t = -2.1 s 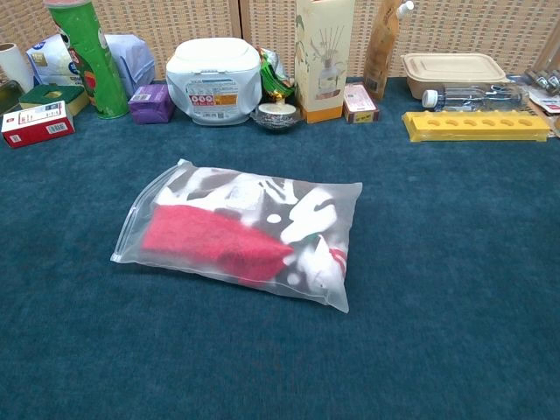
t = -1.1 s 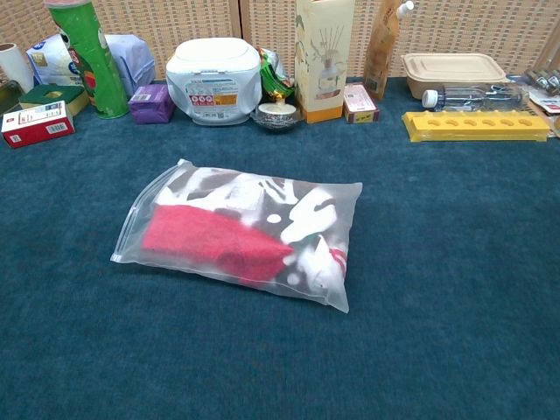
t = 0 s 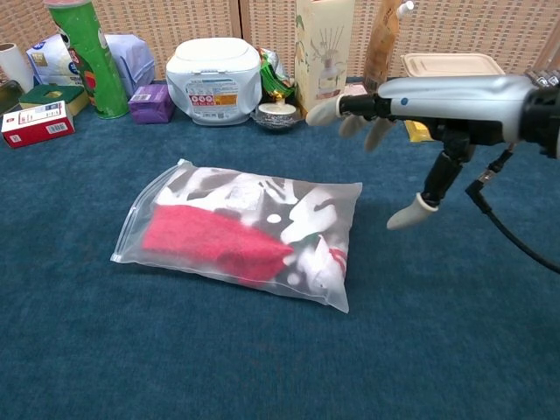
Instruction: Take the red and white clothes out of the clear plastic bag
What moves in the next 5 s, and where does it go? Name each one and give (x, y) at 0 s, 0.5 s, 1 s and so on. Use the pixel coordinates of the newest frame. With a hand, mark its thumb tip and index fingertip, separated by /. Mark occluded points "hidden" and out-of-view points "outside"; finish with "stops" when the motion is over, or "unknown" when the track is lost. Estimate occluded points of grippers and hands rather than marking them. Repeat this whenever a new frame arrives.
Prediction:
clear plastic zip bag: (245, 233) (245, 233) (244, 231) (258, 223) (296, 207) (359, 219) (347, 192) (356, 199) stops
red and white patterned clothes: (247, 229) (247, 229) (246, 230) (257, 224) (287, 210) (347, 225) (345, 195) (351, 198) stops
right robot hand: (388, 226)/(308, 121) (344, 238)/(274, 148) (319, 251)/(262, 177) (316, 242)/(274, 187) (333, 211)/(305, 171) (402, 233)/(385, 196) (415, 169)/(355, 123) (471, 147)/(394, 66) (457, 205)/(379, 125) (424, 223)/(360, 146) (394, 218)/(357, 162)

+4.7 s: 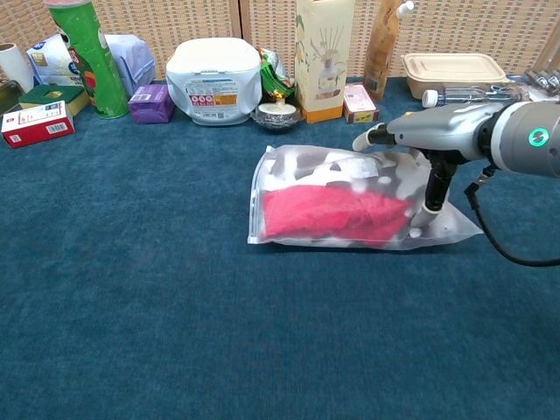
clear plastic zip bag: (356, 199) (355, 196) (359, 204) (344, 215) (323, 223) (312, 220) (307, 220) (300, 222) (292, 224) (295, 207) (307, 192)
red and white patterned clothes: (352, 199) (353, 199) (357, 207) (345, 218) (326, 225) (315, 222) (311, 223) (303, 225) (295, 228) (297, 213) (308, 197)
left robot hand: outside outside outside (0, 165)/(40, 117) (72, 198)/(116, 146) (111, 196)/(156, 154) (169, 191)/(187, 165) (187, 193)/(209, 171) (206, 192)/(230, 178) (204, 177)/(214, 166) (193, 164)/(189, 155)
right robot hand: (412, 225)/(355, 149) (382, 213)/(359, 171) (387, 219)/(365, 178) (385, 229)/(357, 179) (372, 235)/(342, 179) (361, 231)/(334, 177) (359, 231)/(332, 175) (348, 233)/(321, 176) (336, 234)/(310, 176) (339, 216)/(317, 161) (356, 198)/(338, 149)

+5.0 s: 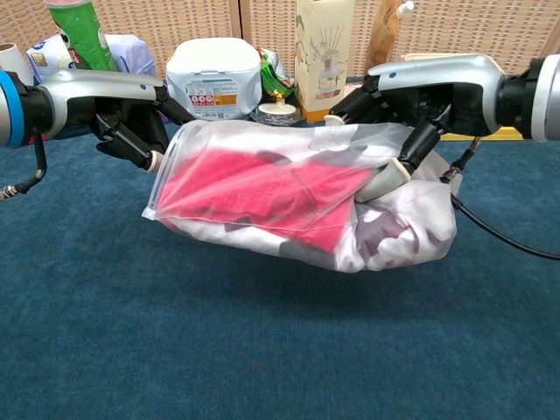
clear plastic zip bag: (307, 192) (344, 212) (334, 200) (319, 203) (305, 199) (294, 213) (279, 228) (278, 240) (286, 246) stops
red and white patterned clothes: (308, 197) (343, 217) (334, 206) (320, 208) (306, 205) (292, 216) (277, 232) (274, 242) (281, 246) stops
left robot hand: (193, 164)/(189, 155) (150, 153)/(130, 150) (149, 183)/(161, 159) (183, 196)/(200, 167) (197, 189)/(211, 168) (194, 185)/(197, 172) (188, 196)/(186, 183) (194, 203)/(189, 194) (204, 206)/(197, 199) stops
right robot hand: (356, 198)/(338, 149) (375, 209)/(358, 164) (370, 199)/(352, 151) (360, 201)/(339, 151) (344, 199)/(326, 151) (330, 214)/(314, 169) (332, 230)/(309, 185) (362, 211)/(311, 142) (414, 206)/(339, 125) (431, 238)/(362, 174) (400, 241)/(365, 206)

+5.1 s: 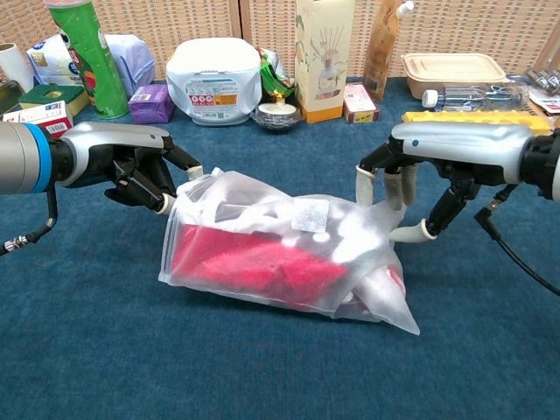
clear plastic zip bag: (286, 249) (290, 250) (303, 231) (328, 218) (366, 208) (403, 209) (420, 209) stops
red and white patterned clothes: (283, 249) (286, 250) (287, 231) (270, 206) (231, 173) (158, 170) (122, 201) (121, 209) stops
left robot hand: (202, 209)/(194, 202) (201, 207)/(193, 200) (188, 190)/(182, 182) (164, 164)/(161, 156) (121, 130)/(119, 121) (64, 115)/(65, 101) (25, 131)/(53, 68) outside outside outside outside
right robot hand: (390, 235)/(365, 207) (378, 223)/(383, 213) (396, 202)/(401, 192) (420, 189)/(425, 180) (456, 181)/(462, 174) (489, 180)/(495, 173) (507, 184)/(462, 128) (535, 136)/(489, 60) outside outside outside

